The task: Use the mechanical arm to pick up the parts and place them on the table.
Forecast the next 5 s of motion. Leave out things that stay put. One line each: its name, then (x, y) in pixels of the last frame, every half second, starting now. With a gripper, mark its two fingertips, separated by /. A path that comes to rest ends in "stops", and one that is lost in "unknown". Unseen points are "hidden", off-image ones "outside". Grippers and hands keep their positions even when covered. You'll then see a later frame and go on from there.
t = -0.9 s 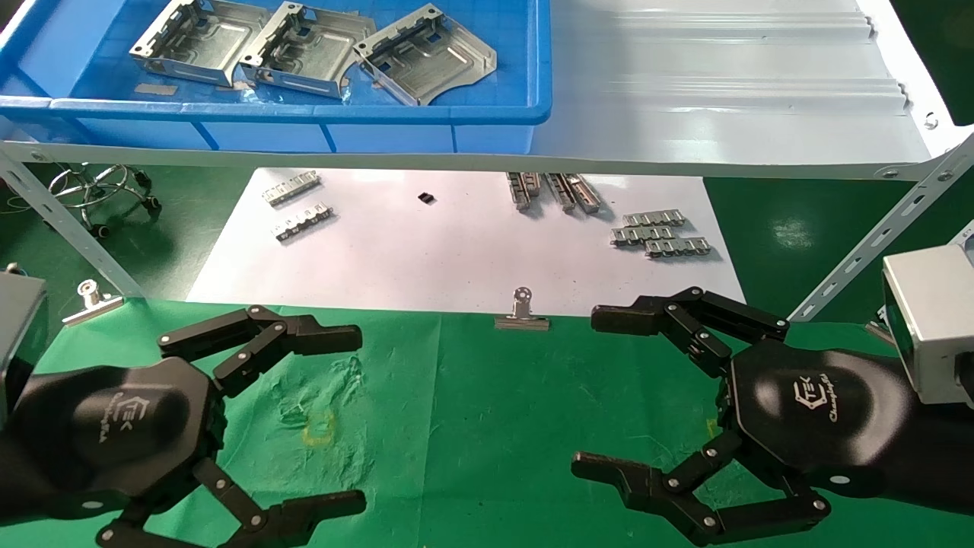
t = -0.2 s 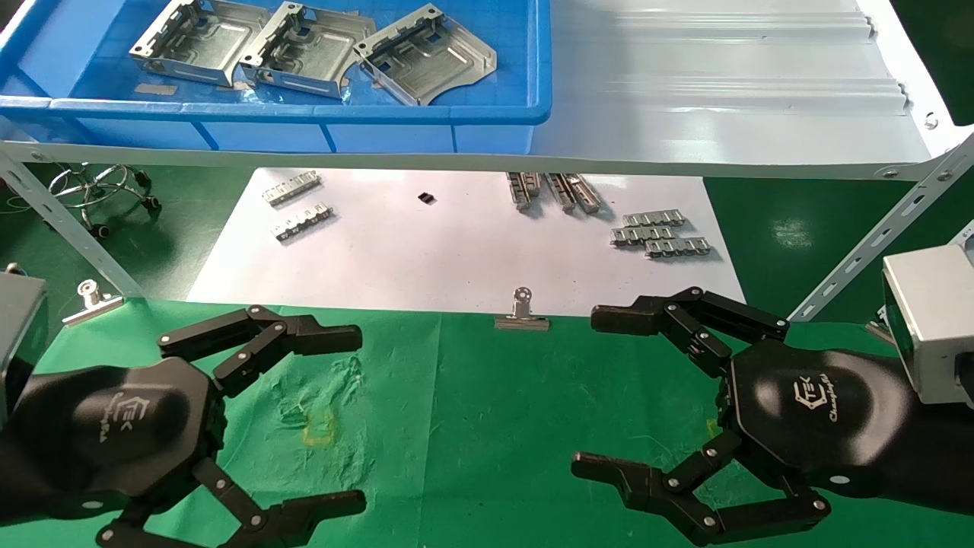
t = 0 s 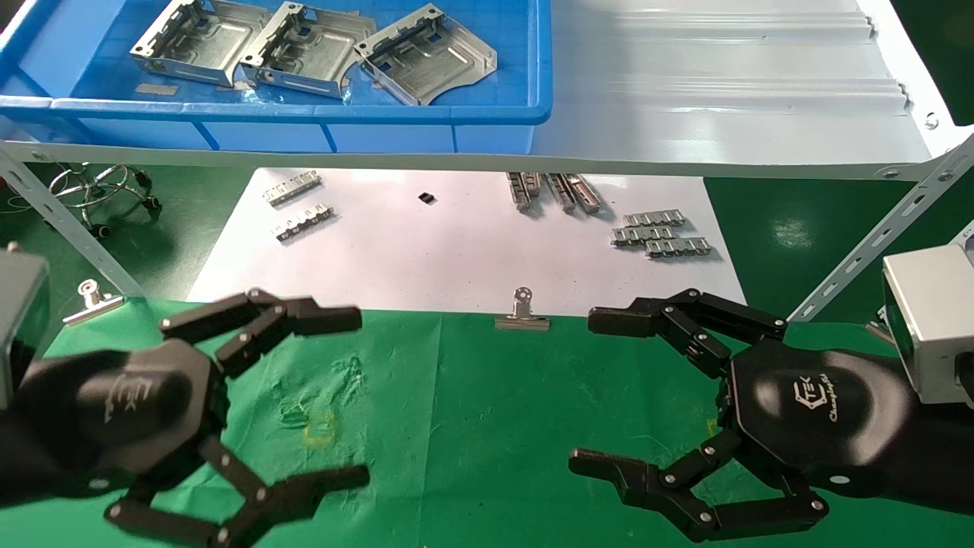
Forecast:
silver stamped metal bracket: (201, 41) (201, 41) (201, 41) (201, 41) (201, 41) (201, 41) (199, 40) (198, 35) (194, 10) (209, 14) (254, 87)
robot's left gripper: (373, 380)/(356, 269) (364, 117)/(316, 62) (294, 10)/outside outside outside (190, 8)/outside (177, 11)/outside outside outside outside (264, 20)/(257, 8)
robot's right gripper: (633, 442)/(636, 332) (623, 426)/(627, 341) (613, 399)/(615, 360) (611, 383)/(611, 374) stops

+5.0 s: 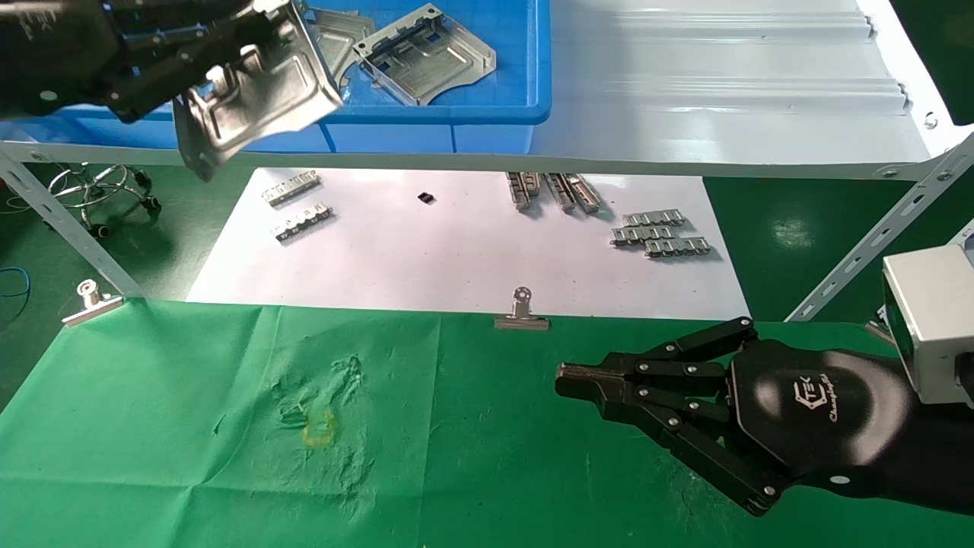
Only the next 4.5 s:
silver stamped metal bracket: (254, 87) (277, 300) (289, 440) (303, 457) (310, 451) (315, 447) stops
robot's left gripper: (264, 20)/(257, 8) (312, 237)/(311, 225) (327, 393)/(328, 382) (339, 406)/(339, 396) (340, 402)/(341, 393) (337, 396)/(338, 377) (347, 400)/(343, 350) (361, 398)/(350, 323) (367, 399)/(353, 310) (367, 428)/(356, 318)
robot's right gripper: (611, 382)/(611, 376) (611, 382)/(611, 376) (611, 382)/(611, 376) (611, 382)/(611, 376) (611, 382)/(611, 376) (611, 382)/(611, 376) (611, 382)/(611, 376) (611, 393)/(613, 366) (619, 418)/(623, 346) (631, 440)/(635, 333)

